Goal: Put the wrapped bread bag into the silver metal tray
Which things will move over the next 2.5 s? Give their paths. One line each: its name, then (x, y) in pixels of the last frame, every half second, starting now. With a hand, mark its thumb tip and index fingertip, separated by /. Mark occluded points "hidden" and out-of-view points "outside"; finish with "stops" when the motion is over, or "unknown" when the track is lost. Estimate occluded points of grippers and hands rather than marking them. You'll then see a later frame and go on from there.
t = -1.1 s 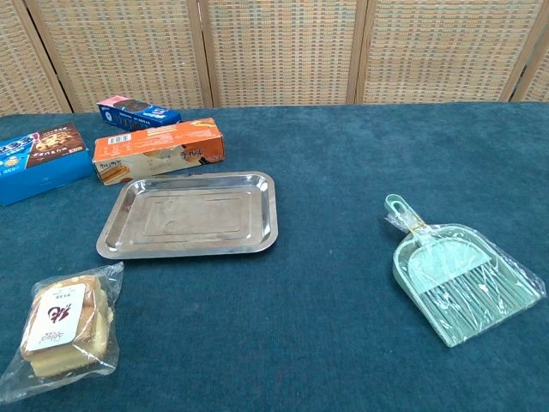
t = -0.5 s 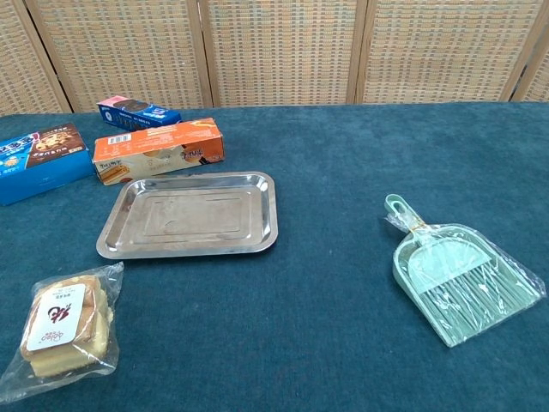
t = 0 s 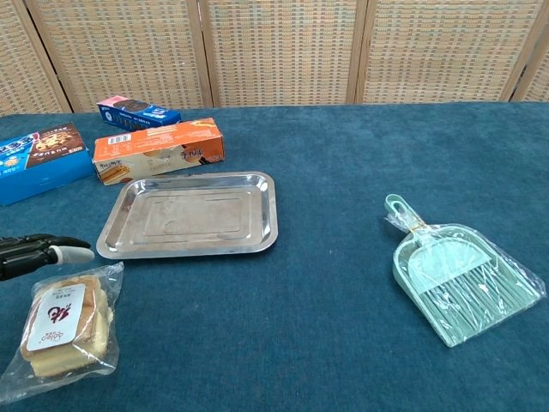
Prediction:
wrapped bread bag: (66, 330) (59, 339) (87, 199) (166, 174) (179, 208) (179, 208)
five-fingered robot hand: (0, 352)/(93, 255) (28, 370)/(88, 302) (65, 220)/(104, 160) (154, 187)/(175, 148) (156, 177)/(184, 99) outside

